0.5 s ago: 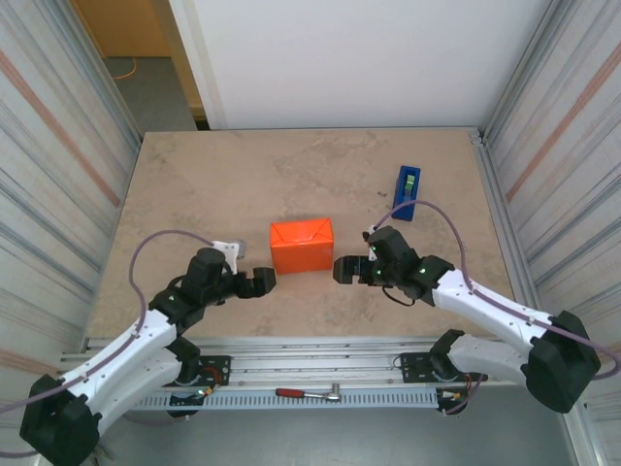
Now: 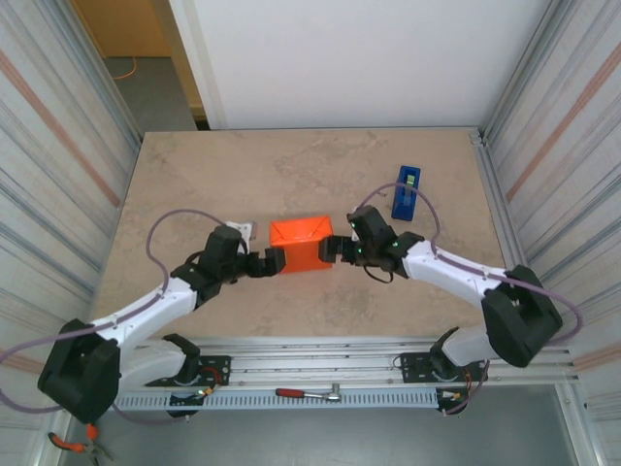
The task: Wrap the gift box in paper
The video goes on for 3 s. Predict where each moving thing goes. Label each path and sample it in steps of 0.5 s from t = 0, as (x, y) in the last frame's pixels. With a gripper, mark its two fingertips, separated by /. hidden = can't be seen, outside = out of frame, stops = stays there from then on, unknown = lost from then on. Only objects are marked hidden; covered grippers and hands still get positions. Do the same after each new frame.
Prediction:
orange wrapped gift box: (301, 244) (299, 232) (298, 220) (296, 208) stops
robot's left gripper: (254, 255)/(282, 255) (248, 203)/(276, 202) (230, 196)/(261, 197) (183, 207)/(220, 210) (191, 223)/(225, 227) (195, 216)/(227, 221) (196, 214)/(227, 219)
robot's right gripper: (324, 250)/(354, 252) (319, 208)/(348, 214) (351, 202)/(382, 210) (420, 194)/(453, 207) (420, 223)/(454, 230) (426, 213)/(458, 221) (417, 216)/(449, 221)

